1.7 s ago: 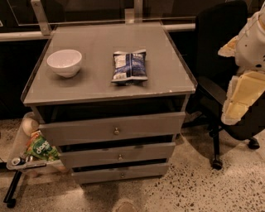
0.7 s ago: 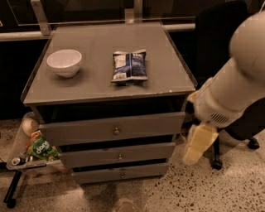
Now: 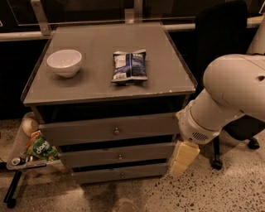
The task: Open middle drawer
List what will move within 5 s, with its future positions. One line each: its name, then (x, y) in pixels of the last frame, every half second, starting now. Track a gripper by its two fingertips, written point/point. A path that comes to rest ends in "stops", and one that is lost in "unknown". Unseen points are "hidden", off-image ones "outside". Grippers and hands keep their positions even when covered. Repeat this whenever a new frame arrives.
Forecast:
robot gripper with yellow fingers: (177, 115)/(175, 175) (162, 132)/(157, 188) (153, 140)/(145, 194) (147, 143)/(137, 195) (142, 147)/(129, 195) (140, 148)/(128, 193) (141, 148)/(128, 192) (141, 148)/(128, 190) (142, 147)/(132, 182) (144, 146)/(136, 175) (144, 147)/(137, 173)

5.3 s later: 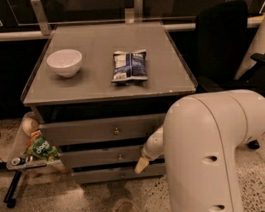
grey wooden drawer with knob: (118, 151) (118, 151) (118, 152) (118, 153) (118, 153) (118, 154) (118, 157) (118, 158) (118, 160) (118, 161) (118, 163)
robot gripper with yellow fingers: (143, 147)/(137, 172) (143, 148)/(140, 166) (144, 151)/(143, 158) (144, 153)/(143, 158) (144, 153)/(143, 158) (144, 155)/(144, 159) (145, 159)/(145, 163) (145, 160)/(145, 165) (146, 163)/(146, 168) (147, 166)/(147, 171) (147, 169)/(147, 174)

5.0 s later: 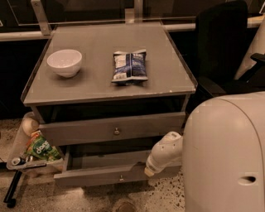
grey wooden drawer with knob: (118, 163) (119, 165) (119, 165) (119, 166) (119, 167) (119, 168) (119, 170) stops
robot gripper with yellow fingers: (147, 169)/(147, 174) (148, 172)/(148, 177) (148, 172)/(148, 178) (148, 173)/(149, 179) (149, 175)/(149, 180) (149, 177)/(149, 183) (149, 180)/(150, 185) (149, 180)/(150, 186) (149, 181)/(150, 187) (149, 183)/(150, 188) (149, 183)/(151, 189)

